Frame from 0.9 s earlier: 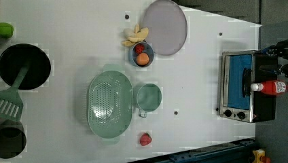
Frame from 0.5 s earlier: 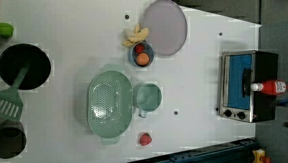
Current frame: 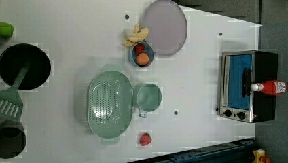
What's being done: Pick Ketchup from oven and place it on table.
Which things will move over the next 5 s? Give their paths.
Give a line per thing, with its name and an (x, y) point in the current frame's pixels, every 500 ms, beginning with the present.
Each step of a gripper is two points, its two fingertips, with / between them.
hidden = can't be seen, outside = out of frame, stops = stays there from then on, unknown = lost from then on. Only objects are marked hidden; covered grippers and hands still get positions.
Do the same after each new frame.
red ketchup bottle: (271, 87) (271, 87) (271, 87) (271, 87) (271, 87) (271, 87) (280, 85) hidden hidden (239, 71) (201, 84)
black robot gripper: outside outside outside (270, 80)/(270, 97) (266, 80)/(265, 95) (266, 81)/(265, 94) outside outside outside (230, 64)/(239, 74) (194, 79)/(203, 89)

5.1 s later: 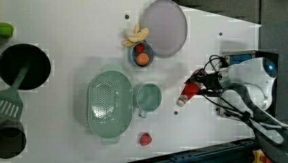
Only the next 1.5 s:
red ketchup bottle: (192, 87) (190, 88) (187, 89) (185, 90)
black robot gripper: (185, 83)/(194, 92) (214, 73)/(222, 85) (244, 63)/(250, 77) (273, 54)/(279, 69)

